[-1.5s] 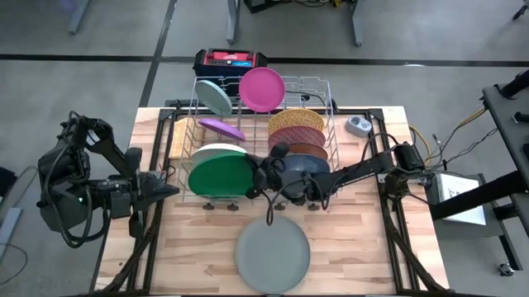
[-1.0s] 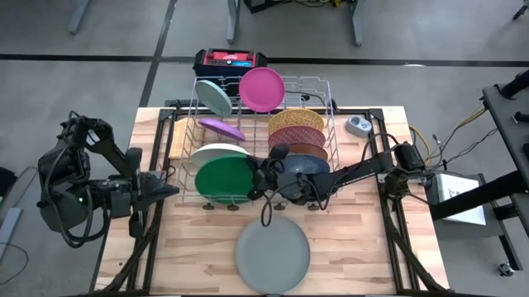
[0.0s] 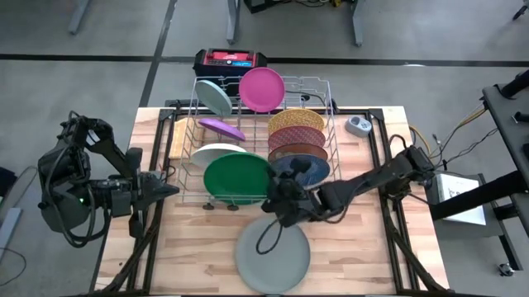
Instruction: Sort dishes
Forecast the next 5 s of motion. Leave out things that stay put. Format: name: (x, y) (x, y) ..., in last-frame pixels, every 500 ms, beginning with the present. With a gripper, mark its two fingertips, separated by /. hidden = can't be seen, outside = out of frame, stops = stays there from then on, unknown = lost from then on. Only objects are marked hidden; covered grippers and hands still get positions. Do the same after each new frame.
green plate: (238, 178) (237, 178) (236, 178) (235, 178) (234, 178) (234, 178) (226, 178) (222, 178) stops
left gripper: (179, 190)/(179, 191) (180, 190)/(180, 192) (181, 190)/(181, 192) (182, 192)/(182, 194) (184, 195)/(184, 197) (184, 196)/(184, 198) (184, 196)/(184, 198) (184, 196)/(184, 198) (187, 217)/(187, 219) (196, 243)/(196, 246) (201, 257)/(201, 260)
right gripper: (269, 182)/(267, 168) (266, 179)/(262, 162) (262, 175)/(257, 157) (259, 175)/(254, 157) (257, 176)/(253, 163) (258, 170)/(255, 163) (253, 170)/(250, 164) (252, 171)/(247, 159) (274, 187)/(275, 171) (303, 243)/(306, 223) (309, 284)/(308, 264)

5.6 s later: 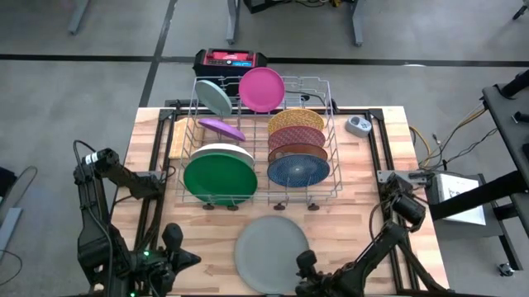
large gray plate: (272, 255) (275, 253) (285, 248) (291, 236) (288, 193) (269, 139) (250, 85) (250, 88) (249, 95) (247, 101) (250, 100)
left gripper: (201, 258)/(201, 261) (203, 257)/(203, 260) (203, 255)/(203, 257) (203, 246)/(203, 248) (198, 226)/(198, 229) (186, 199)/(186, 201) (174, 171)/(174, 173) stops
right gripper: (298, 289)/(301, 279) (298, 285)/(300, 279) (304, 280)/(306, 276) (310, 269)/(312, 265) (304, 228)/(305, 225) (283, 168)/(284, 164) (261, 107)/(262, 104) (263, 118)/(264, 115) (259, 124)/(261, 121) (256, 131)/(258, 127) (255, 129)/(256, 126)

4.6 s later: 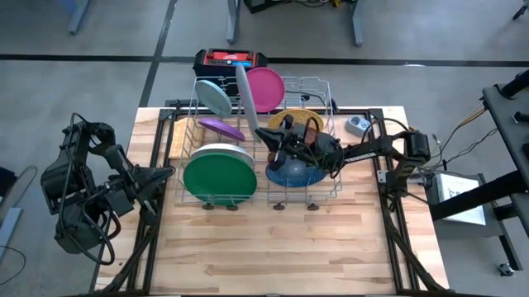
large gray plate: (247, 102) (250, 99) (248, 97) (241, 102) (241, 110) (242, 112) (238, 114) (238, 114) (238, 114) (238, 109) (237, 104)
right gripper: (255, 132)/(257, 129) (254, 128)/(256, 125) (249, 127)/(251, 123) (242, 128)/(243, 125) (242, 129)/(243, 126) (241, 128)/(242, 125) (239, 130)/(240, 127) (239, 130)/(240, 127) (239, 130)/(240, 127) (240, 134)/(244, 127) (250, 133)/(255, 123)

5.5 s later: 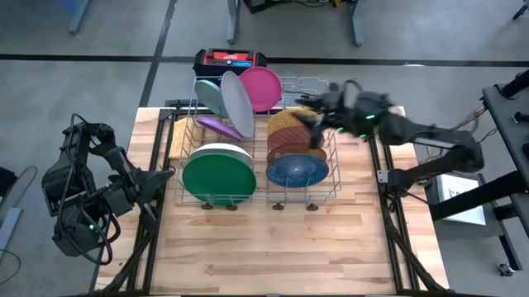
large gray plate: (237, 104) (237, 104) (237, 104) (237, 104) (237, 104) (237, 104) (237, 104) (237, 104) (246, 102) (258, 100) (251, 97)
left gripper: (174, 171)/(174, 173) (185, 157)/(186, 160) (202, 118)/(204, 120) (213, 84)/(217, 91) (216, 85)/(225, 87) (221, 88)/(234, 85) (223, 92)/(235, 87) (226, 93)/(232, 90) (228, 92)/(233, 90) (231, 91)/(234, 89) (224, 91)/(227, 89)
right gripper: (292, 115)/(297, 100) (318, 112)/(322, 97) (324, 106)/(326, 96) (323, 111)/(323, 100) stops

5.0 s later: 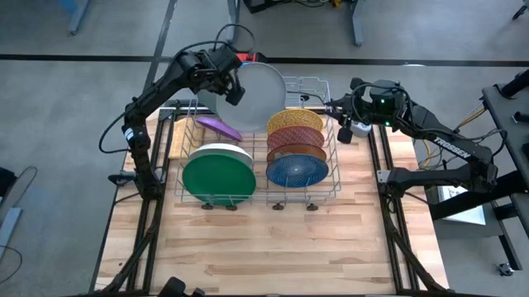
large gray plate: (251, 97) (250, 98) (249, 99) (248, 99) (245, 98) (243, 97) (244, 104) stops
left gripper: (224, 91)/(227, 89) (225, 94)/(228, 92) (226, 97)/(229, 95) (226, 99)/(230, 98) (227, 100)/(230, 98) (228, 101)/(231, 99) (227, 96)/(231, 94) (227, 95)/(232, 92) (225, 96)/(234, 91) (225, 97)/(237, 91) (228, 99)/(240, 92)

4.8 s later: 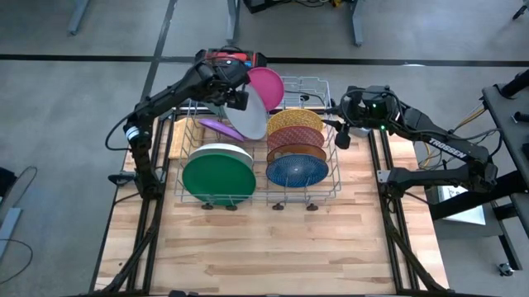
large gray plate: (244, 107) (245, 108) (247, 109) (247, 110) (246, 105) (244, 96) (255, 105) (257, 106) (257, 89) (270, 60) (280, 40)
small purple plate: (222, 130) (222, 130) (221, 130) (216, 127) (211, 123) stops
left gripper: (226, 97)/(239, 91) (231, 102)/(241, 95) (235, 98)/(239, 97) (235, 99)/(239, 97) (233, 98)/(237, 97) (228, 94)/(231, 94) (232, 112)/(236, 112) (230, 114)/(233, 114) (230, 105)/(234, 110) (218, 97)/(230, 96) (208, 93)/(226, 86)
right gripper: (322, 120)/(324, 111) (322, 121)/(324, 111) (322, 121)/(324, 111) (322, 121)/(324, 111) (317, 119)/(320, 108) (307, 113)/(308, 100) (292, 106)/(296, 86) (275, 97)/(279, 78) (268, 89)/(269, 82) (288, 69)/(289, 65) (304, 54)/(306, 51)

